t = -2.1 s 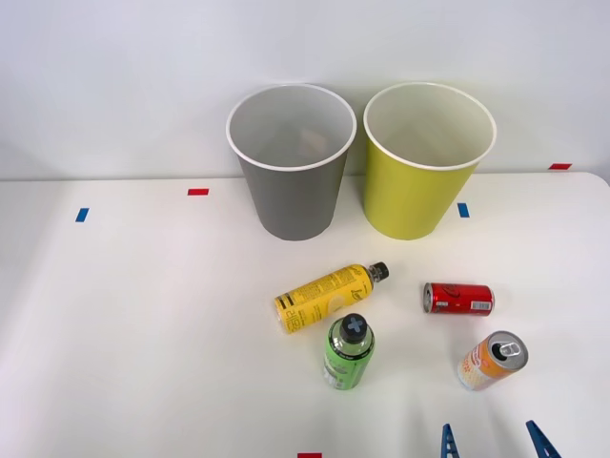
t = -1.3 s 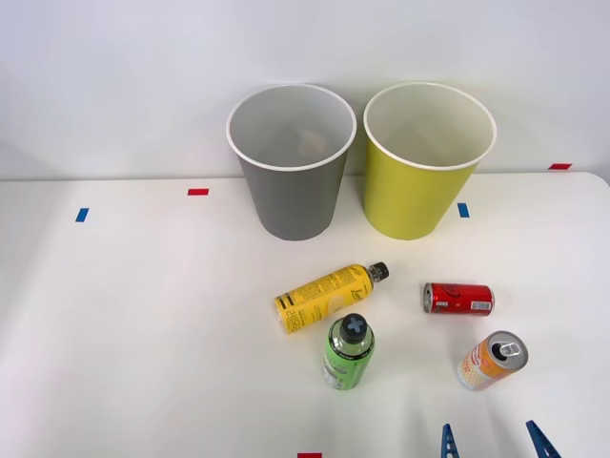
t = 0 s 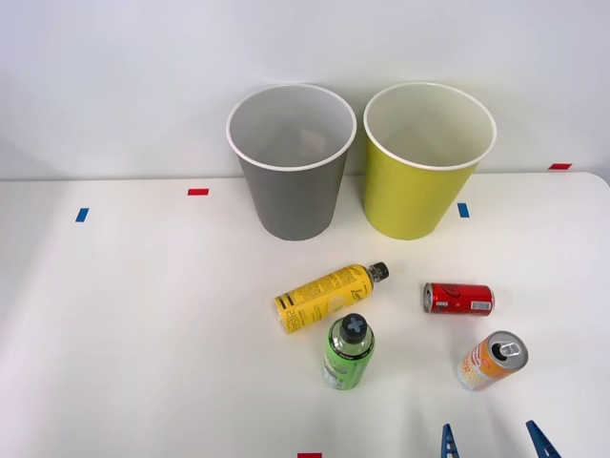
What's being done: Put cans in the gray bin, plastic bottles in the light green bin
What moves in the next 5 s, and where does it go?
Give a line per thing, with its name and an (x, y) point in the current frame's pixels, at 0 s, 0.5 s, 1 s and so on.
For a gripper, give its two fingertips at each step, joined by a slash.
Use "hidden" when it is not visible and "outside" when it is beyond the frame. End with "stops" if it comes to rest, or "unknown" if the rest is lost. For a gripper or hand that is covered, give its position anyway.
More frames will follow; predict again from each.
orange and white can: (492, 361) (492, 361) (492, 361) (492, 361) (492, 361) (492, 361) (492, 361) (496, 361) (504, 363) (507, 342) (506, 293)
robot's right gripper: (451, 430)/(528, 427) (451, 430)/(528, 427) (451, 430)/(528, 427) (457, 435)/(538, 433) (479, 423)/(566, 428) (473, 384)/(555, 390) (466, 354)/(542, 360) (468, 342)/(541, 347) (497, 344)/(515, 345) (509, 345)/(510, 345) (524, 321)/(525, 321)

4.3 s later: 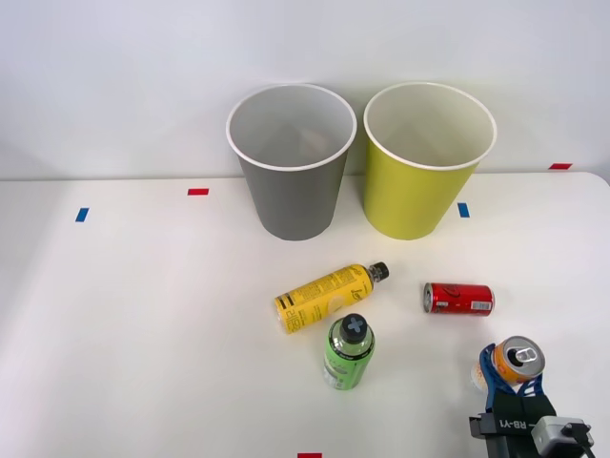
orange and white can: (508, 365) (506, 316) (505, 267) (496, 209) (460, 140) (439, 115) (399, 94) (335, 66) hidden hidden hidden
robot's right gripper: (505, 344)/(507, 344) (520, 336)/(521, 336) (519, 286)/(521, 286) (494, 185)/(496, 185) (448, 105)/(449, 105) (426, 87)/(428, 87) (393, 64)/(395, 64) (328, 44)/(330, 44) (275, 25)/(276, 24) (258, 34)/(282, 29) (255, 43)/(317, 26)

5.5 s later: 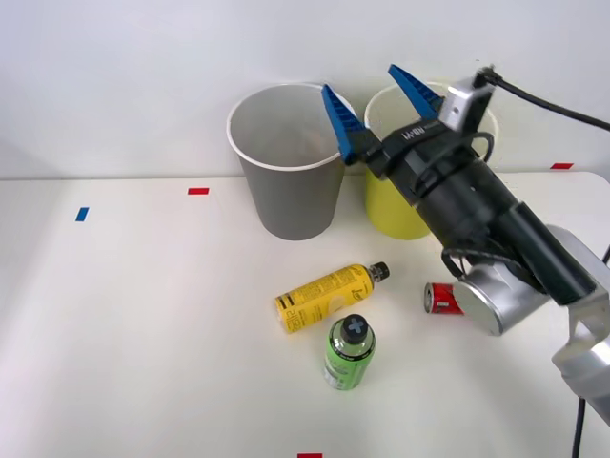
robot's right gripper: (328, 89)/(388, 70) (415, 171)/(476, 150) (463, 242)/(525, 234) (477, 298)/(540, 299) (484, 297)/(551, 296) (485, 312)/(555, 311) (477, 328)/(547, 329) (473, 349)/(539, 353) (491, 383)/(561, 388) (475, 415)/(547, 419) (465, 430)/(539, 432)

